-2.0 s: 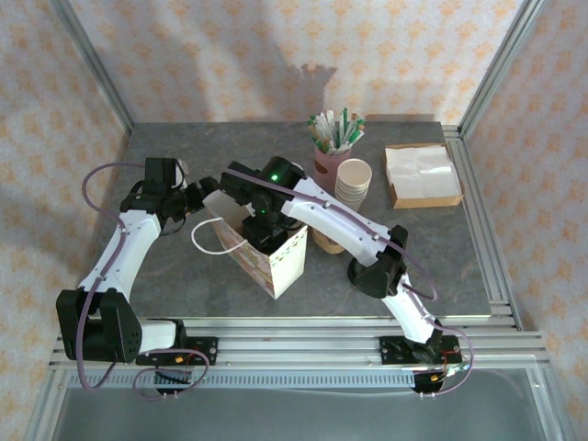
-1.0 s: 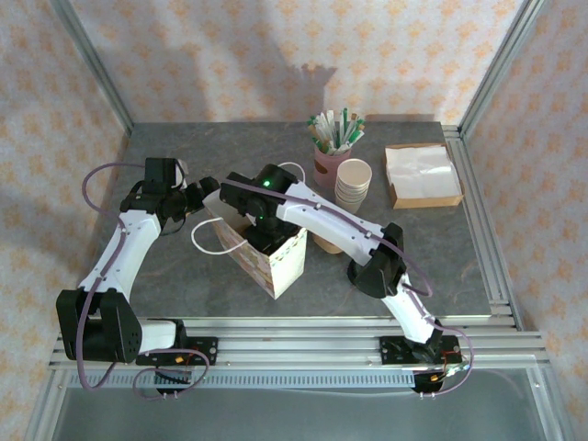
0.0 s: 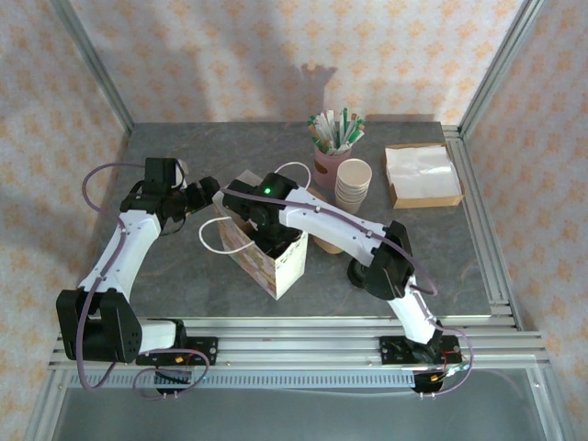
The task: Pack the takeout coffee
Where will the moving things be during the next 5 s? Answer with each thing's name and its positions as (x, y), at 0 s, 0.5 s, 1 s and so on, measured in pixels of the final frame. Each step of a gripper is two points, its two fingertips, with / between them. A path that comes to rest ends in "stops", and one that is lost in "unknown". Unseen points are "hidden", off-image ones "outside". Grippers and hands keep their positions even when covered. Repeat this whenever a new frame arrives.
robot's left gripper: (192, 205)/(217, 191) (192, 205)/(217, 191) (192, 205)/(217, 191) (192, 205)/(217, 191) (192, 205)/(217, 191) (187, 192)/(214, 178) (178, 179)/(209, 169) (181, 186)/(213, 179) (182, 190)/(213, 183) stops

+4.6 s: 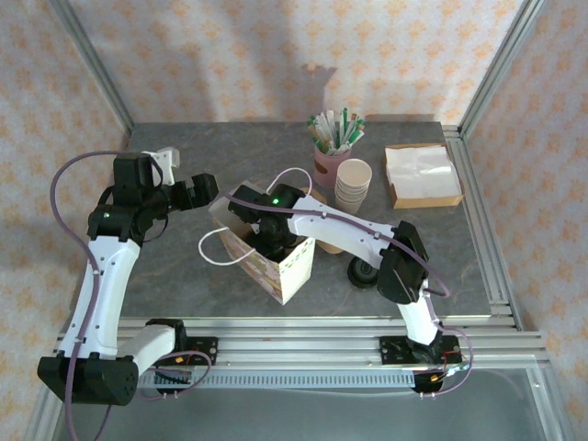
robot's left gripper: (183, 191)/(214, 184) (183, 192)/(214, 186) (184, 193)/(216, 187) (188, 194)/(219, 189) (190, 197)/(221, 193) (190, 195)/(222, 191) (201, 198)/(230, 198) stops

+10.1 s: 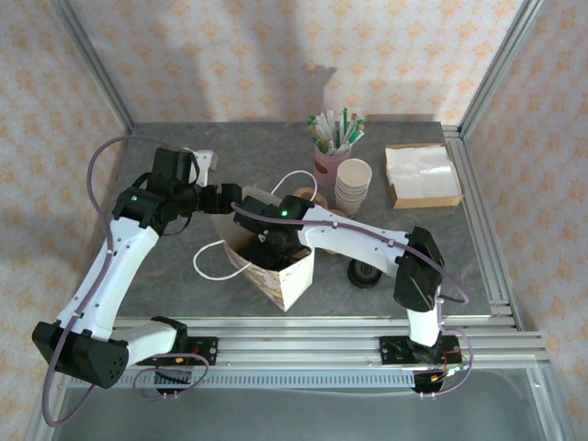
robot's left gripper: (208, 193)/(238, 195) (209, 193)/(239, 195) (207, 189)/(240, 190) (203, 183)/(237, 183) (199, 180)/(234, 179) (196, 179)/(231, 178) (195, 179)/(230, 177) (193, 178)/(228, 177) (188, 177)/(224, 175) (162, 161)/(200, 150) (145, 171)/(178, 153)
robot's right gripper: (259, 266)/(286, 249) (257, 260)/(284, 245) (257, 253)/(283, 239) (257, 244)/(284, 230) (257, 233)/(285, 219) (263, 229)/(291, 216) (270, 221)/(298, 208) (279, 205)/(306, 194) (310, 187)/(340, 178) (345, 160)/(378, 157) (385, 146)/(413, 152)

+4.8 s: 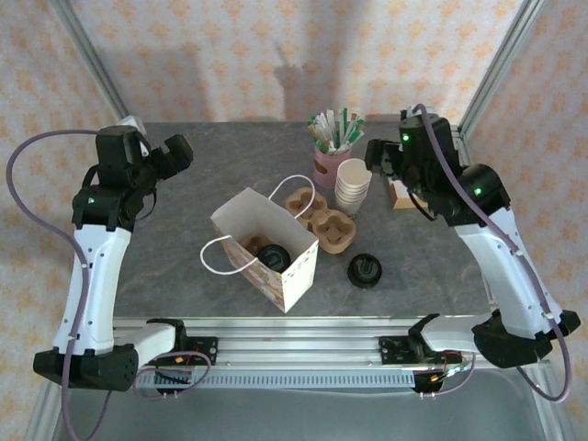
wrapped straw: (336, 138) (336, 138) (336, 138) (336, 138) (334, 135) (356, 110) (317, 161) (278, 213) (254, 243) hidden hidden
robot's left gripper: (146, 163)/(181, 145) (150, 180)/(179, 163) (153, 181)/(181, 165) (158, 183)/(184, 169) (159, 183)/(184, 170) (161, 183)/(186, 170) (173, 183)/(197, 173) (176, 184)/(200, 175) (176, 187)/(201, 177) stops
robot's right gripper: (375, 148)/(406, 151) (354, 144)/(374, 146) (328, 153)/(348, 145) (327, 137)/(338, 133) (337, 125)/(337, 125) (369, 99)/(369, 99) (324, 168)/(324, 168) (267, 217)/(267, 216) (270, 201)/(288, 189) (418, 137)/(436, 143) (408, 172)/(421, 177)

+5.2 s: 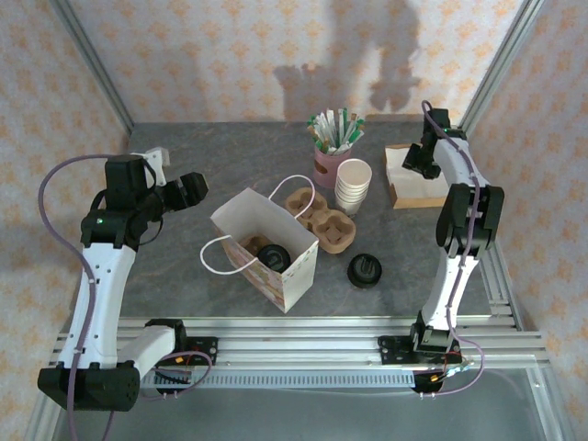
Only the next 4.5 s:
white napkin: (422, 172) (420, 171) (419, 169) (361, 174) (288, 179) (232, 186) (241, 197) (250, 209) (257, 220) (258, 233)
robot's right gripper: (410, 167)/(422, 172) (412, 172)/(422, 177) (418, 173)/(418, 173) (433, 134)/(433, 134) (340, 125)/(340, 125) (252, 188)/(252, 188) (271, 209)/(271, 209) (277, 216)/(277, 216) (276, 230)/(276, 230) (278, 237)/(278, 237)

